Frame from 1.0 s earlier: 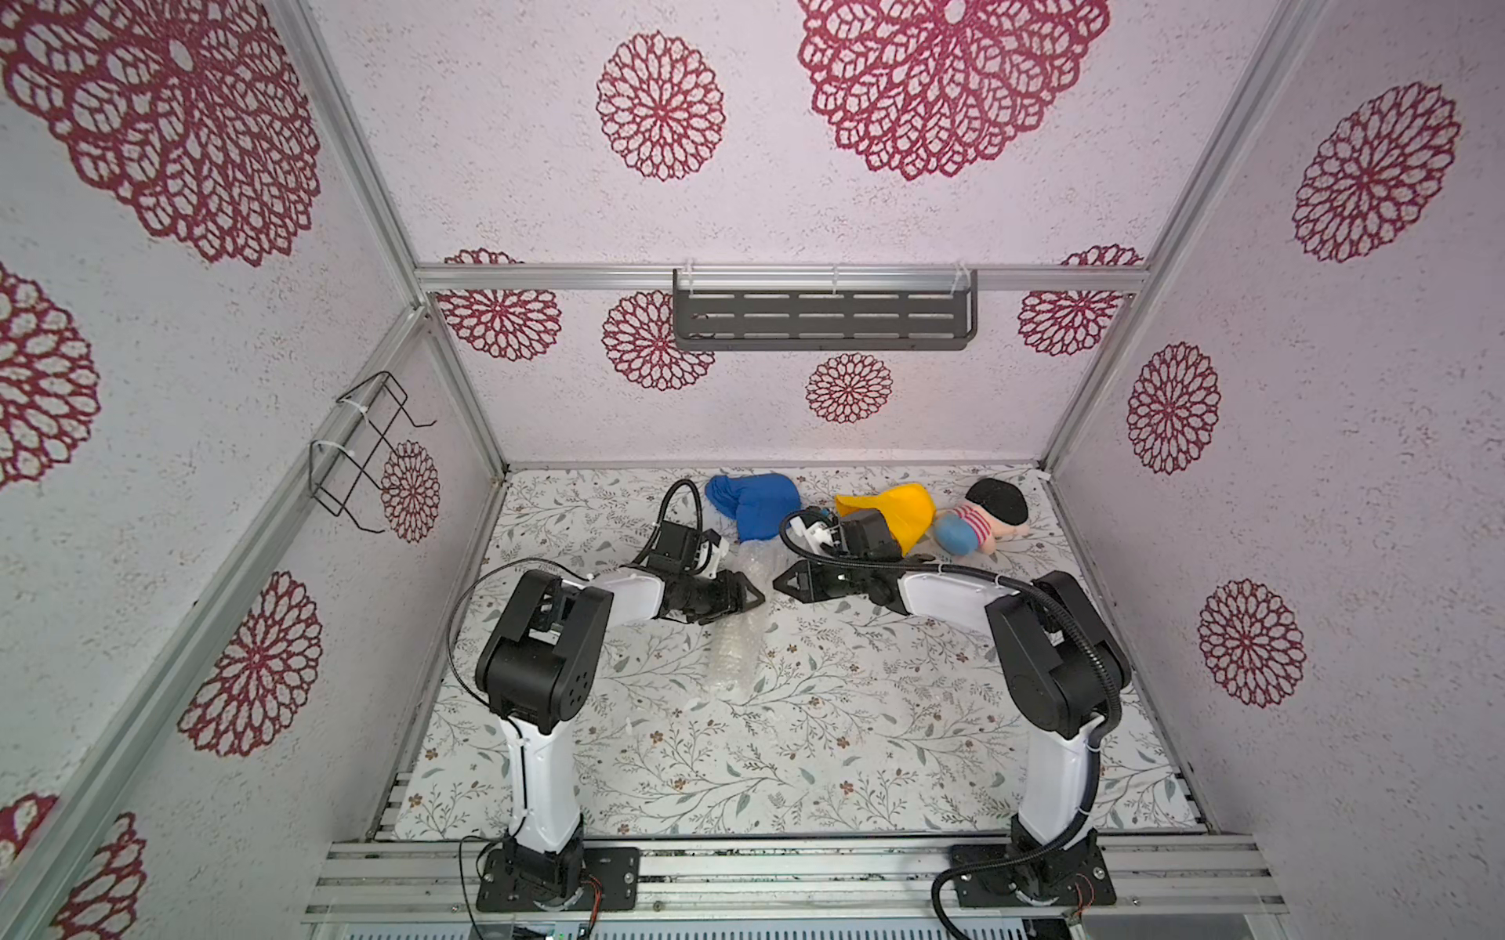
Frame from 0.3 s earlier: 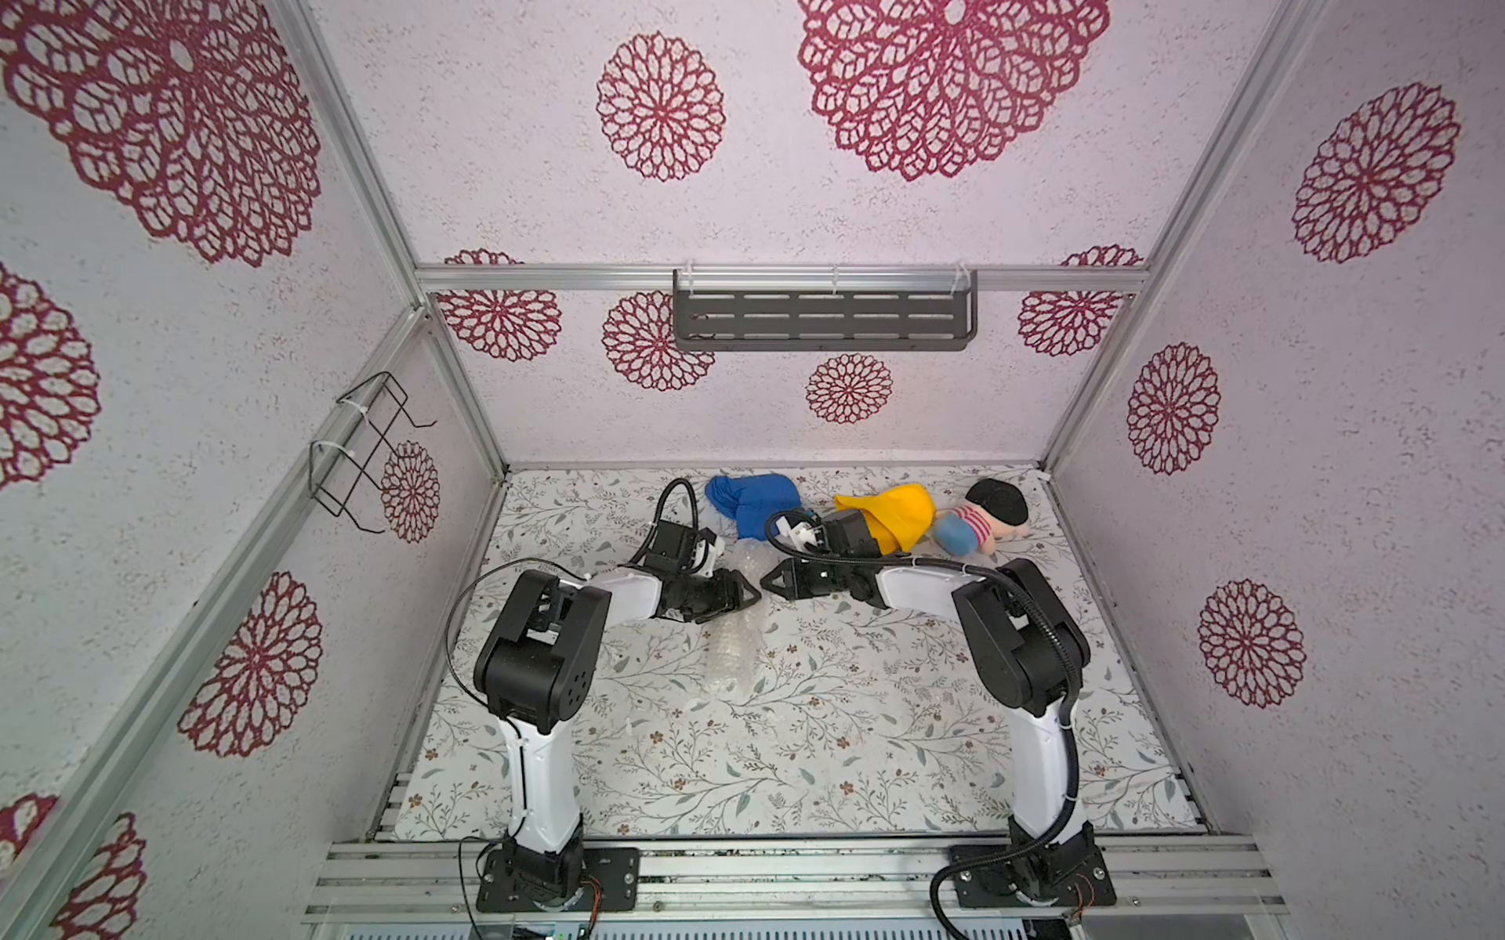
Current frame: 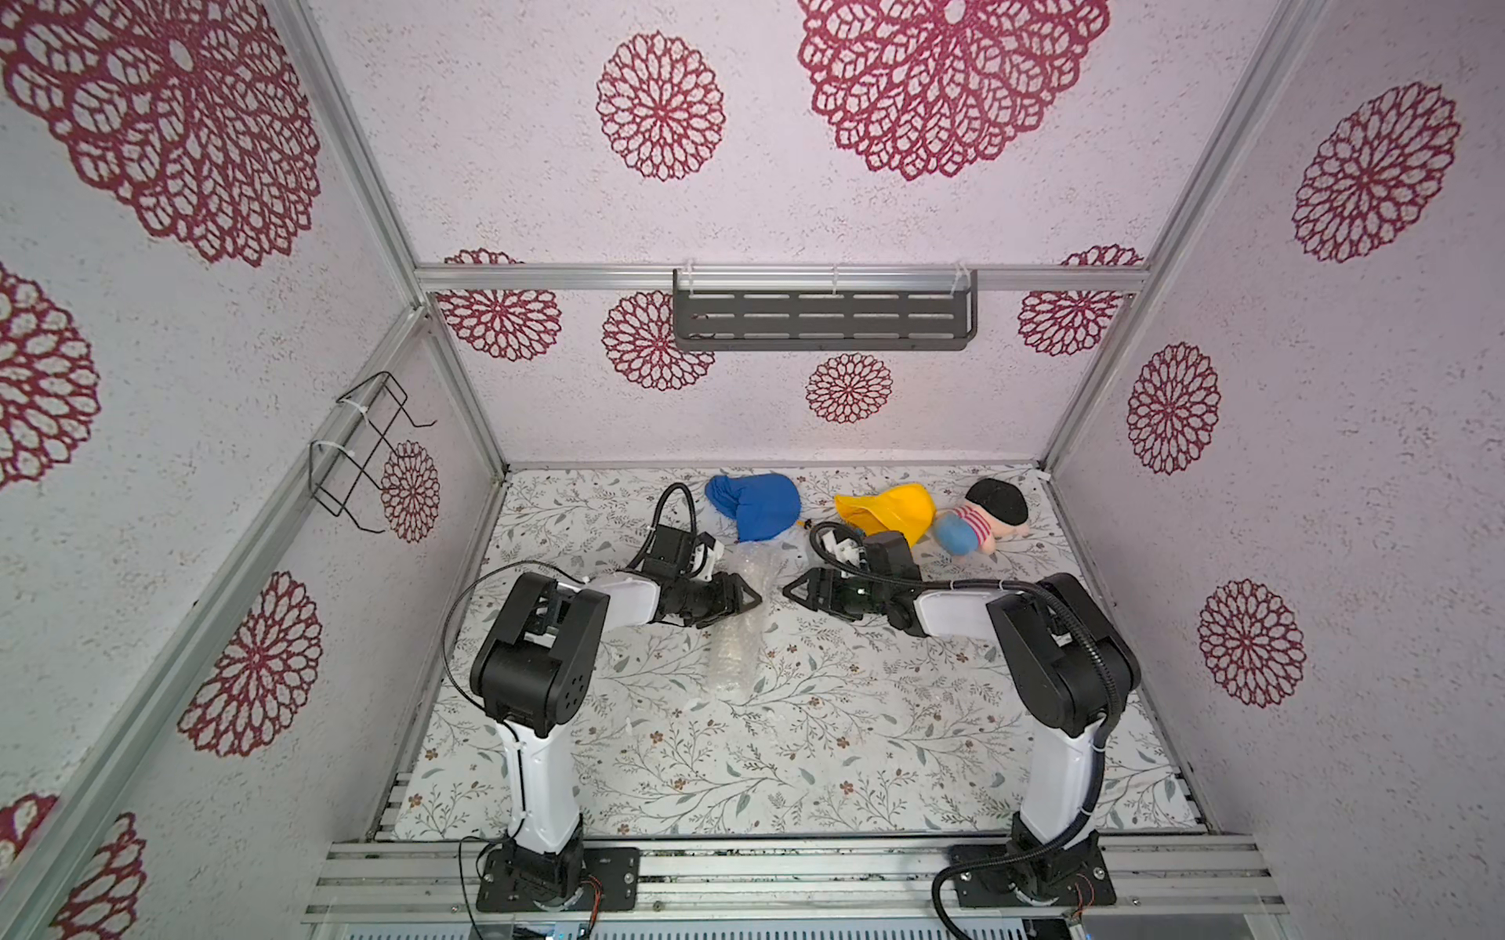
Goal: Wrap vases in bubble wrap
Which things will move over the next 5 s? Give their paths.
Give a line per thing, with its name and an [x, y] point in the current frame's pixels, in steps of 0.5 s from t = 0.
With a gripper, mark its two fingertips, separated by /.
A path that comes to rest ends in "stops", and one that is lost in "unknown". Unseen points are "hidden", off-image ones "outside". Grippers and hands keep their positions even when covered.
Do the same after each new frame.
bubble-wrapped vase: [741, 616] [767, 616] [770, 610] [770, 609] [767, 615] [762, 614] [757, 605] stops
robot's left gripper: [737, 612]/[760, 602] [765, 613]/[785, 601] [775, 600]/[792, 587] [772, 602]/[789, 588] [758, 613]/[780, 596] [710, 609]/[738, 590] [673, 611]/[705, 591] [662, 613]/[697, 592] [579, 585]/[637, 565] [525, 590]/[585, 572] [507, 597]/[566, 577]
robot's right gripper: [782, 592]/[807, 600] [759, 572]/[776, 591] [762, 553]/[768, 567] [756, 554]/[762, 567] [753, 565]/[762, 578] [759, 562]/[771, 574] [751, 553]/[772, 566] [753, 564]/[790, 570] [864, 515]/[914, 518] [977, 586]/[1040, 599] [981, 590]/[1043, 602]

